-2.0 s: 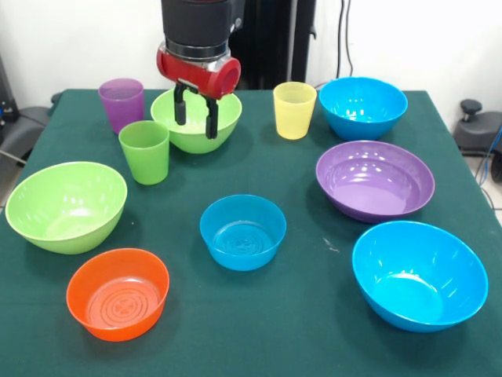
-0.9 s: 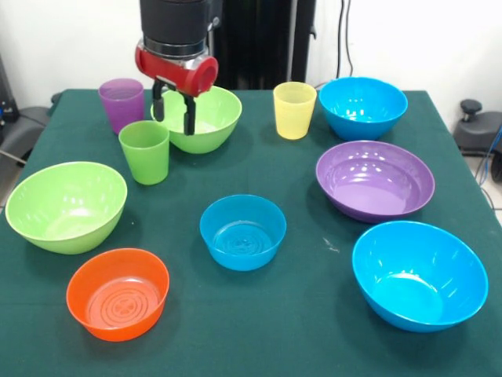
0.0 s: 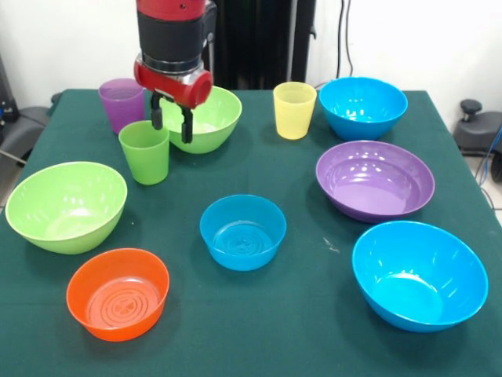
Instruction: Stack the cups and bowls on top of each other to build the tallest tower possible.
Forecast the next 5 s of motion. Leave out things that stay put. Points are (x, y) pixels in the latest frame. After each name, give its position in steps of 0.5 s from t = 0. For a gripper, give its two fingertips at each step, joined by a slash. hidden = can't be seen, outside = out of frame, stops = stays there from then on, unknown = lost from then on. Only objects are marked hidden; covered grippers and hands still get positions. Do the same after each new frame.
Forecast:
green cup: (145, 152) (149, 151) (163, 152) (158, 155) (158, 153) (156, 158) (147, 161) (149, 161) (144, 167) (145, 159) (166, 157)
green bowl: (67, 207) (67, 207) (67, 207) (67, 207) (67, 207) (64, 209) (53, 215) stops
gripper: (185, 143)/(164, 132) (194, 152)/(174, 142) (206, 157)/(185, 148) (202, 161)/(180, 151) (188, 171)/(167, 161) (179, 181)/(159, 172) (168, 176)/(168, 176) (167, 176)/(167, 176) (160, 169)/(160, 169) (160, 157)/(160, 157) (184, 151)/(184, 151)

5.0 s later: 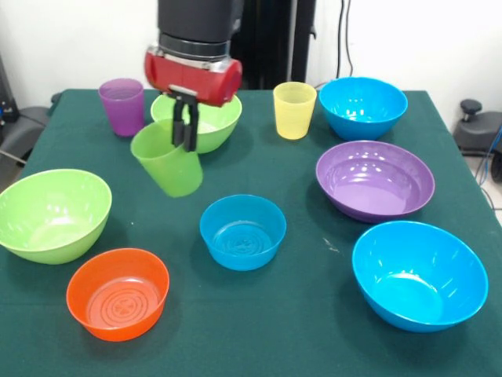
green cup: (166, 157) (208, 161) (218, 165) (199, 171) (197, 173) (201, 180) (198, 182) (206, 183) (220, 183) (224, 188) (223, 195)
gripper: (184, 151)/(184, 151) (228, 154)/(228, 154) (242, 159)/(242, 159) (223, 170)/(223, 170) (222, 174)/(222, 174) (224, 177)/(224, 177) (221, 179)/(221, 179) (229, 179)/(229, 179) (244, 178)/(244, 178) (249, 185)/(249, 185) (245, 192)/(245, 192)

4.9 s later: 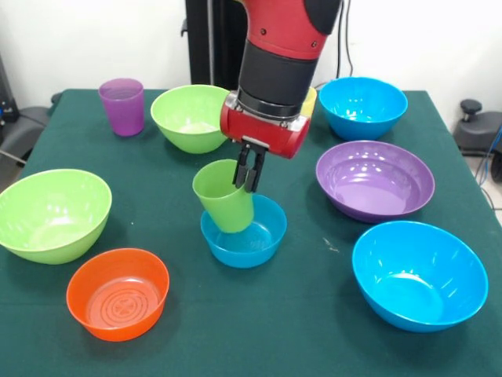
green cup: (224, 195) (222, 196) (227, 196) (230, 198) (236, 208) (234, 211) (229, 213) (225, 212) (228, 212) (244, 212) (245, 214)
gripper: (246, 191)/(246, 191) (243, 192)/(243, 192) (248, 195)/(248, 195) (251, 197)/(251, 197) (258, 208)/(258, 208) (261, 218)/(261, 218) (253, 224)/(253, 224) (246, 220)/(246, 220) (249, 218)/(249, 218) (255, 219)/(251, 217) (268, 221)/(238, 208)

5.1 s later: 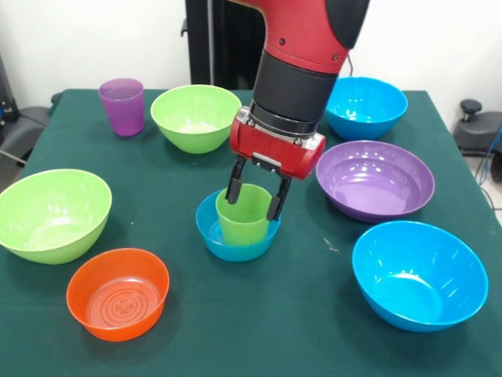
gripper: (267, 221)/(238, 208) (268, 209)/(238, 195) (279, 193)/(246, 180) (294, 179)/(261, 166) (267, 158)/(235, 144) (257, 133)/(229, 120) (256, 125)/(230, 112) (217, 116)/(195, 103) (204, 113)/(184, 100) (230, 115)/(209, 102) (234, 126)/(214, 113)

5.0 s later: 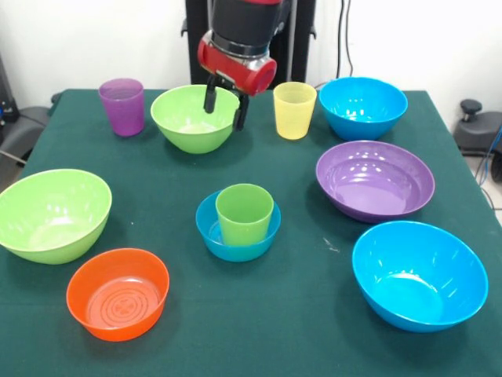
gripper: (234, 128)/(214, 115) (227, 148)/(207, 135) (227, 155)/(208, 141) (229, 155)/(210, 142) (230, 155)/(210, 142) (234, 141)/(213, 128) (220, 126)/(200, 113) (198, 118)/(180, 104) (199, 121)/(182, 108) (199, 129)/(186, 114) (197, 138)/(189, 124)

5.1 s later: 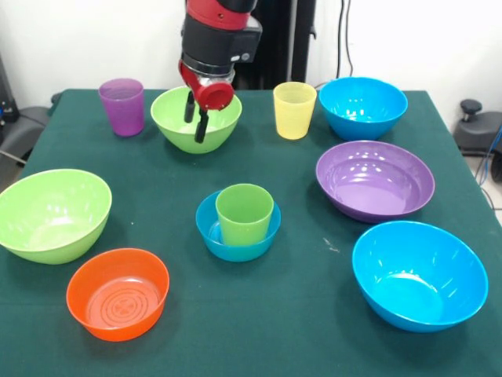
green bowl: (196, 119) (196, 119) (196, 119) (194, 116) (191, 115) (202, 106) (216, 101) (214, 104) (219, 109) (231, 117) (235, 125)
gripper: (197, 141)/(189, 126) (207, 154)/(199, 139) (211, 159)/(203, 144) (211, 150)/(209, 148) (207, 144)/(207, 142) (215, 127)/(215, 127) (232, 122)/(232, 122) (230, 128)/(230, 128) (239, 133)/(239, 133) (256, 141)/(256, 141) (265, 155)/(265, 155)

